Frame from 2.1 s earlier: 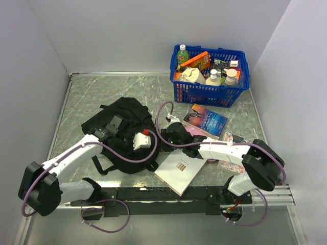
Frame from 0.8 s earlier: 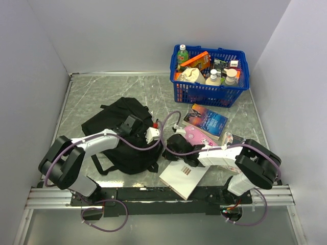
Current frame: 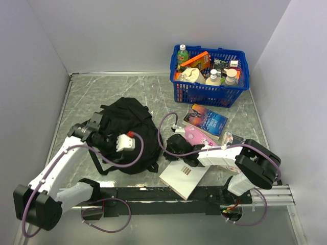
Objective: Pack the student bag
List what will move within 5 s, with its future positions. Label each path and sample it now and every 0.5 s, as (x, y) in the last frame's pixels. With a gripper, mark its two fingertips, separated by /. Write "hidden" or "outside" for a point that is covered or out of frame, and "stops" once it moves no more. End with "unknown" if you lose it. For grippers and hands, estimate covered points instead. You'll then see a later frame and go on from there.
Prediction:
black backpack: (124, 135) (124, 135) (124, 135) (124, 135) (123, 135) (123, 140) (122, 141) (122, 141) stops
robot's left gripper: (119, 146)/(118, 161) (120, 150)/(118, 163) (121, 145)/(119, 157) (121, 158)/(121, 160) (119, 137)/(119, 137) (118, 137)/(118, 137) (119, 142)/(119, 142) (118, 145)/(118, 145) (121, 141)/(124, 153) (126, 143)/(127, 144) (127, 133)/(127, 133)
robot's right gripper: (164, 154)/(164, 154) (164, 154)/(164, 154) (164, 154)/(164, 154) (164, 154)/(164, 154) (164, 154)/(164, 154) (153, 145)/(165, 141) (147, 152)/(155, 137) (145, 147)/(146, 144) (142, 146)/(142, 146) (137, 144)/(137, 144) (143, 130)/(156, 121)

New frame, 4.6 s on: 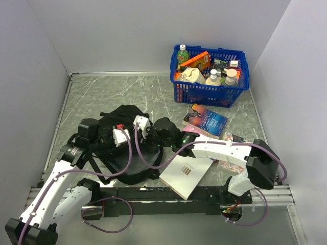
white book: (186, 172) (186, 172) (186, 172) (186, 172) (186, 172) (185, 172) (181, 169) (178, 163) (167, 157) (152, 158) (141, 157)
robot's left gripper: (127, 141)/(127, 141) (127, 131)/(127, 131) (125, 131)/(125, 131) (125, 132)/(125, 132) (124, 134)/(124, 134) (124, 134)/(124, 134) (124, 134)/(124, 134) (123, 133)/(123, 133) (123, 132)/(123, 132) (125, 127)/(125, 127) (126, 128)/(126, 128)
robot's right gripper: (138, 143)/(138, 143) (156, 125)/(169, 119) (190, 147)/(200, 149) (197, 160)/(205, 164) (198, 165)/(205, 169) (202, 170)/(209, 175) (198, 169)/(198, 169) (194, 157)/(194, 157) (187, 151)/(187, 151) (169, 152)/(169, 152) (156, 145)/(156, 145)

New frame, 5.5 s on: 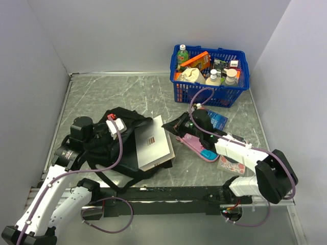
black backpack: (120, 145) (119, 147) (118, 148) (119, 148) (119, 148) (118, 148) (117, 149) stops
white book: (153, 143) (151, 148) (152, 151) (151, 149) (150, 148) (140, 147) (127, 146) (114, 145) (117, 147) (118, 148) (114, 149)
robot's right gripper: (163, 126)/(163, 126) (154, 124)/(154, 124) (161, 140)/(171, 146) (159, 151)/(167, 157) (159, 147)/(162, 153) (147, 138)/(152, 143) (135, 140)/(141, 144) (116, 142)/(122, 145) (133, 147)/(144, 150) (135, 150)/(138, 150) (125, 144)/(136, 146)

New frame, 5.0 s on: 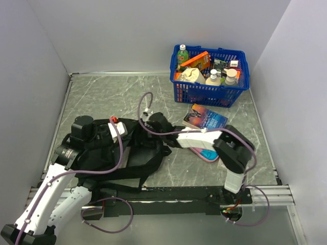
robot's right gripper: (125, 144)/(136, 146) (173, 118)/(186, 123) (216, 121)/(226, 133) (207, 132)/(216, 145) (207, 128)/(215, 141) (217, 117)/(225, 130) (205, 120)/(214, 132) (205, 119)/(211, 132) (215, 117)/(221, 130) (212, 118)/(218, 130) (207, 117)/(213, 129)

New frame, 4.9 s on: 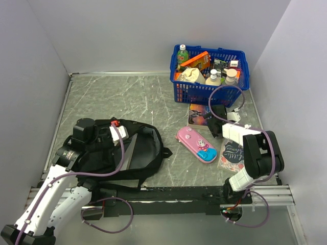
blue Jane Eyre book: (208, 116) (208, 115) (208, 115) (208, 115) (208, 115) (208, 115) (208, 115) (208, 114) (197, 109) (185, 106) (170, 125)
robot's right gripper: (207, 118)/(213, 130) (209, 115)/(215, 127) (209, 111)/(215, 123) (209, 116)/(214, 126) (212, 121)/(214, 125) (212, 121)/(215, 125) (212, 118)/(215, 122) (214, 118)/(214, 118) (205, 108)/(205, 108) (195, 98)/(195, 98) (181, 104)/(181, 104)

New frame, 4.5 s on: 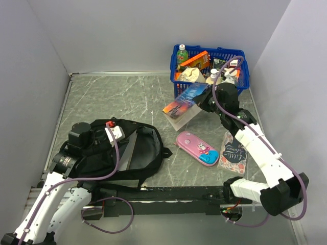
blue Jane Eyre book: (186, 105) (171, 124) (156, 140) (145, 145) (142, 150) (144, 155) stops
pink pencil case: (198, 149) (198, 149) (198, 149) (198, 149) (198, 149) (198, 149) (198, 149) (198, 149) (198, 148) (200, 146) (204, 146)
robot's right gripper: (195, 98)/(195, 98) (181, 104)/(181, 104) (166, 133)/(166, 133) (152, 136)/(152, 136) (146, 143)/(146, 143) (155, 150)/(155, 150) (157, 155)/(157, 155) (157, 162)/(168, 164) (158, 157)/(169, 159) (158, 151)/(164, 154) (158, 150)/(161, 152)

